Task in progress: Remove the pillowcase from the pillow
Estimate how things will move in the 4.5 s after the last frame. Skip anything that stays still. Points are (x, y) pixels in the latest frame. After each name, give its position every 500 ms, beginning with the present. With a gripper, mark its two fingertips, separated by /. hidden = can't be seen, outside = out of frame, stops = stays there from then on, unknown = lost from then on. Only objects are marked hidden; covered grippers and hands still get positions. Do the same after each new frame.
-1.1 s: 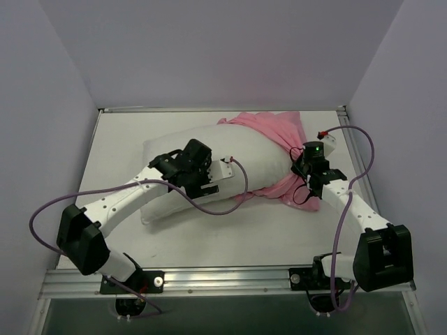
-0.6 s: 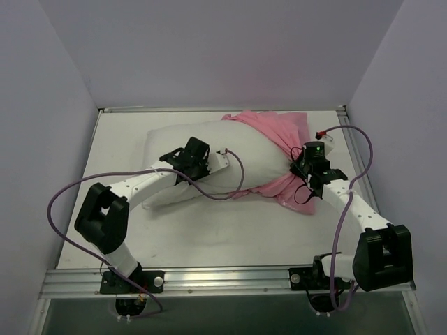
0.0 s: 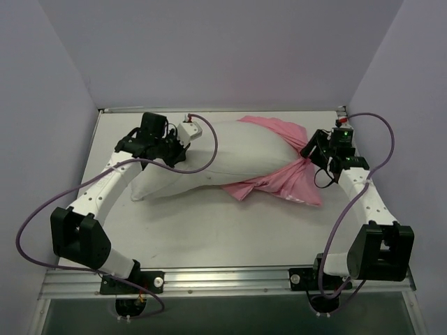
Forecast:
white pillow: (213, 158) (206, 159) (204, 157) (197, 157) (192, 174) (193, 196) (197, 203) stops
pink pillowcase: (284, 163) (275, 161) (271, 156) (265, 150) (273, 149) (286, 152) (295, 150) (307, 149) stops
robot's left gripper: (184, 158)/(184, 158) (182, 161)/(182, 161) (181, 159)/(181, 159) (182, 155)/(182, 155) (168, 155)/(168, 155) (138, 182)/(138, 182) (139, 185)/(139, 185) (138, 173)/(153, 188) (119, 170)/(141, 184) (100, 192)/(126, 199)
robot's right gripper: (302, 152)/(315, 160) (261, 158)/(286, 162) (239, 187)/(258, 194) (256, 171)/(259, 173) (302, 163)/(304, 165) (339, 155)/(341, 158) (356, 105)/(359, 107) (320, 127)/(344, 141) (324, 148)/(352, 162) (318, 166)/(345, 180)

